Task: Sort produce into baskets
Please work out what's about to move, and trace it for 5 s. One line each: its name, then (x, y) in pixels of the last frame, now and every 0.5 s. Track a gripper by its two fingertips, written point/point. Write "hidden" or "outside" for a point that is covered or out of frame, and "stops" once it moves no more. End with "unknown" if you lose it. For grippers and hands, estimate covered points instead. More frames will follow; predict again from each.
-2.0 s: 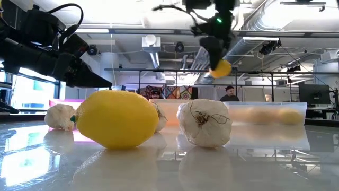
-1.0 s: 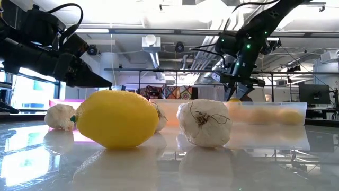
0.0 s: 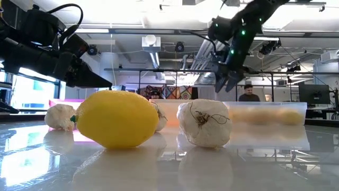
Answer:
yellow lemon with green stem: (117, 119) (117, 119) (117, 119) (117, 119) (117, 119) (117, 119) (117, 119) (119, 119) (127, 117) (132, 101) (137, 85)
robot's left gripper: (112, 85)/(112, 85) (112, 85)/(112, 85) (114, 93)/(114, 93) (121, 80)/(121, 80) (120, 68)/(119, 67) (115, 75)/(108, 67) (123, 65)/(116, 53) (105, 107)/(91, 85) (115, 128)/(110, 119) (120, 131)/(115, 132) (127, 97)/(125, 97)
robot's right gripper: (217, 92)/(226, 92) (199, 74)/(202, 74) (201, 66)/(201, 66) (201, 66)/(201, 66) (200, 67)/(200, 67) (198, 64)/(198, 64) (199, 67)/(199, 67) stops

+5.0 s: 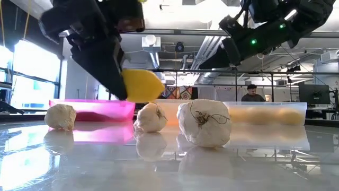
yellow lemon with green stem: (137, 85) (138, 65) (145, 58) (146, 53) (146, 48) (146, 46) (159, 43) (194, 59) (226, 88) (231, 104) (235, 110)
robot's left gripper: (127, 97)/(125, 97) (132, 79)/(130, 75) (143, 71)/(142, 65) (145, 64)/(144, 58) (144, 61)/(142, 54) (143, 59)/(141, 52) (147, 65)/(145, 57) (148, 71)/(147, 64) stops
robot's right gripper: (199, 68)/(199, 68) (197, 69)/(197, 69) (192, 52)/(192, 52) (173, 43)/(171, 46) (162, 41)/(158, 40) (147, 51)/(143, 50) (149, 51)/(148, 50) (198, 57)/(200, 56) (228, 93)/(232, 92) (230, 107)/(234, 106) (228, 105)/(233, 102)

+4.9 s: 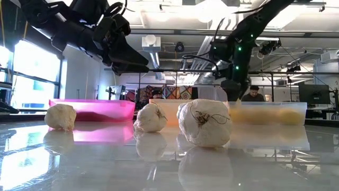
robot's left gripper: (148, 70)/(147, 64) (148, 71)/(147, 64) (148, 71)/(147, 64) (151, 67)/(152, 62) (155, 54)/(155, 54) stops
robot's right gripper: (230, 108)/(235, 105) (231, 96)/(235, 94) (234, 104)/(234, 103) (229, 96)/(229, 96) (233, 85)/(233, 85) (257, 80)/(257, 80) (310, 91)/(310, 91) outside outside/(332, 79) outside outside

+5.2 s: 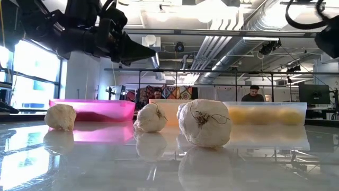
yellow lemon: hidden hidden hidden hidden (337, 118) (294, 100) (262, 92) (258, 100) (256, 110) (255, 114) (255, 115)
robot's left gripper: (155, 54)/(155, 54) (155, 56)/(155, 56) (155, 56)/(155, 56) (155, 56)/(155, 56) (155, 55)/(155, 55) (155, 57)/(155, 57) (155, 58)/(155, 58) (155, 58)/(155, 58) (154, 61)/(154, 61) stops
robot's right gripper: outside outside outside outside outside (288, 98)/(288, 97) (263, 91)/(266, 88) (258, 99)/(262, 97) (261, 110)/(264, 107) (257, 106)/(262, 101) (243, 96)/(250, 94)

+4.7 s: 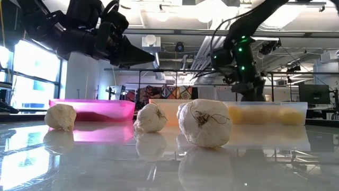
clear plastic basket: (263, 113) (263, 113) (263, 113) (263, 113) (260, 113) (256, 113) stops
robot's left gripper: (154, 59)/(154, 59) (152, 64)/(152, 64) (149, 50)/(149, 50) (151, 40)/(151, 40) (153, 39)/(153, 39) (153, 43)/(153, 43) (152, 59)/(152, 59) (147, 83)/(147, 83) (138, 81)/(138, 81) (142, 98)/(143, 99) (142, 107)/(144, 109)
robot's right gripper: (254, 107)/(259, 102) (236, 94)/(243, 94) (255, 89)/(255, 89) (284, 111)/(284, 111) (276, 109)/(276, 109) (269, 107)/(269, 107) (264, 107)/(264, 107) (236, 94)/(236, 94) (223, 83)/(223, 83) (215, 70)/(215, 70) (212, 67)/(212, 67)

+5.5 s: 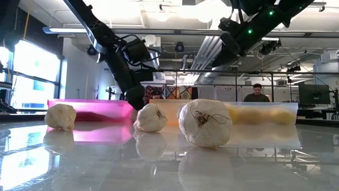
white garlic bulb: (139, 116) (136, 116) (132, 103) (154, 83) (166, 85) (167, 95) (168, 104) (169, 113) (169, 116) stops
robot's left gripper: (142, 113)/(144, 115) (140, 115)/(141, 116) (138, 103)/(138, 103) (159, 75)/(160, 74) (173, 85)/(175, 85) (171, 93)/(172, 93) (172, 96)/(172, 96) (166, 99)/(165, 99) (169, 74)/(169, 74) (138, 73)/(138, 73) (125, 76)/(125, 76)
robot's right gripper: (212, 66)/(212, 66) (212, 66)/(212, 66) (212, 66)/(212, 66) (211, 65)/(211, 65) (211, 65)/(211, 65) (211, 65)/(211, 65) (211, 65)/(211, 65) (211, 65)/(211, 65) (212, 67)/(212, 67) (214, 69)/(214, 69) (198, 67)/(198, 67)

